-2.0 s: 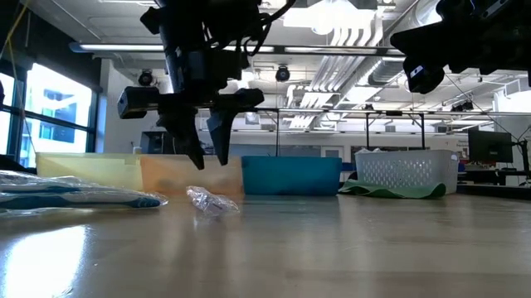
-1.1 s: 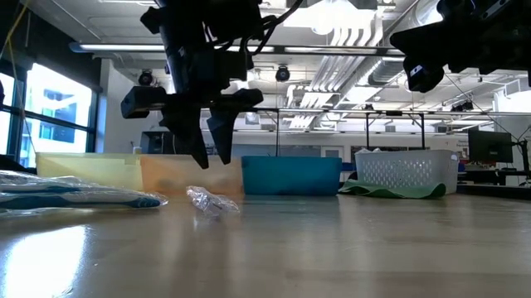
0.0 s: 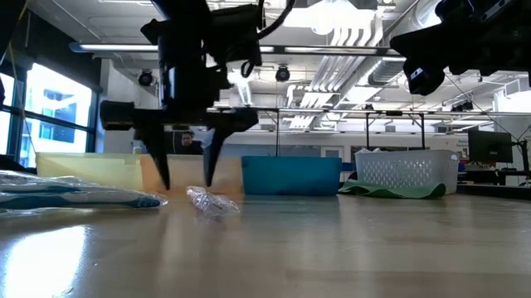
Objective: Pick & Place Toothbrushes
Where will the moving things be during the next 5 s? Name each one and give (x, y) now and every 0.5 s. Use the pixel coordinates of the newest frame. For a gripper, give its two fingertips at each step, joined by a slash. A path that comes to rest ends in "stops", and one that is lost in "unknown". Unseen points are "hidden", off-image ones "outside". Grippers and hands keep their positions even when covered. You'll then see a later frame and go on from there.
purple wrapped toothbrush: (212, 201) (212, 201) (210, 201) (210, 202) (211, 202) (218, 181) (248, 121) (282, 85) (283, 103) (291, 129) (296, 137)
robot's left gripper: (208, 184)/(172, 188) (211, 202)/(174, 205) (199, 204)/(177, 206) (187, 206)/(181, 206) (184, 206)/(180, 206) (184, 200)/(181, 200) (216, 134)/(214, 135) (265, 95)/(265, 95) (274, 114)/(275, 114) (278, 145)/(279, 144) (277, 152)/(280, 150)

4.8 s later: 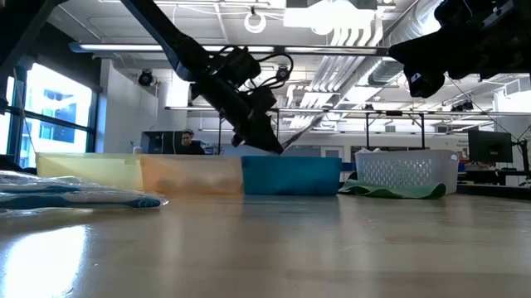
robot's left gripper: (278, 151)/(279, 151) (274, 152)/(280, 149) (270, 118)/(270, 116) (212, 111)/(210, 110) (157, 104)/(157, 104) (121, 81)/(121, 81) (43, 60)/(43, 60) (40, 69)/(35, 65) (20, 110)/outside outside outside

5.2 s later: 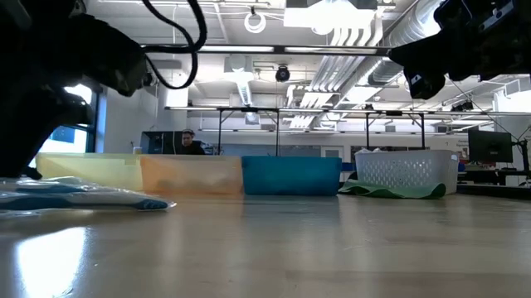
blue wrapped toothbrush: (75, 191) (90, 192) (90, 192) (90, 192) (90, 192) (88, 192) (88, 187) (104, 164) (149, 150) (194, 137) hidden
blue wrapped toothbrush: (75, 201) (81, 202) (81, 202) (81, 202) (81, 202) (80, 202) (73, 200) (60, 199) stops
robot's left gripper: outside (95, 178)/(76, 174) (130, 177)/(120, 171) (146, 176)/(151, 170) (144, 188)/(155, 185) (133, 204)/(144, 203) (138, 204)/(139, 204) (172, 150)/(172, 149) (245, 74)/(245, 73) (234, 103)/(235, 102) (220, 146)/(221, 145)

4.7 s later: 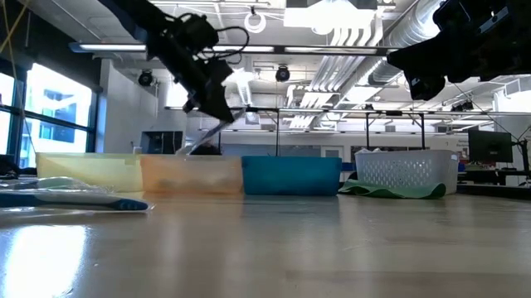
robot's left gripper: (229, 121)/(230, 121) (217, 155)/(218, 155) (215, 156)/(221, 155) (217, 157)/(224, 156) (231, 126)/(236, 126) (214, 67)/(210, 66) (189, 41)/(174, 36) (184, 32)/(167, 20) (147, 54)/(124, 37) (88, 118)/(61, 103) (70, 170)/(42, 163)

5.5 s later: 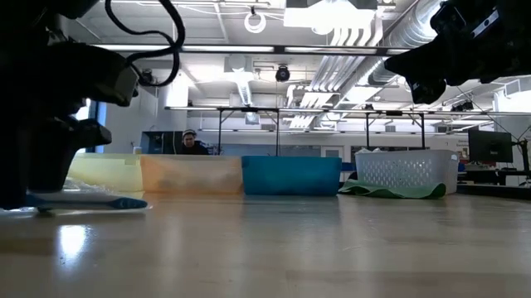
blue wrapped toothbrush: (58, 200) (61, 185) (63, 170) (130, 67) (193, 61) (210, 96) (206, 130) (203, 156) hidden hidden hidden
robot's left gripper: (45, 207)/(13, 206) (30, 215)/(8, 214) (29, 182)/(25, 180) (155, 37)/(153, 34) (219, 59)/(219, 58) (216, 89)/(217, 88) (216, 130)/(217, 130) (208, 159)/(209, 159) (217, 148)/(225, 147) (233, 133)/(236, 128) (201, 100)/(197, 88)

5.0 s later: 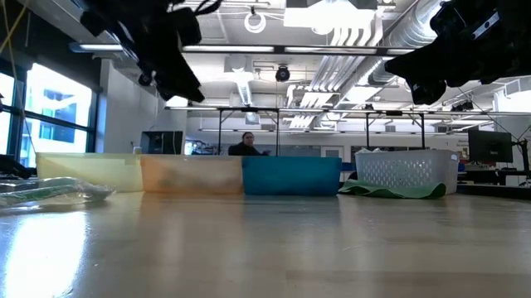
green wrapped toothbrush: (41, 191) (41, 191) (41, 191) (41, 191) (41, 191) (41, 191) (41, 190) (43, 173) (67, 110) (110, 87) (154, 64)
green wrapped toothbrush: (46, 195) (46, 195) (46, 195) (46, 195) (46, 195) (46, 195) (48, 195) (60, 197) stops
robot's left gripper: (201, 100)/(197, 88) (75, 121)/(59, 102) (5, 132)/outside outside outside outside outside outside (68, 104)/(68, 104) (128, 52)/(128, 52) (163, 64)/(163, 64)

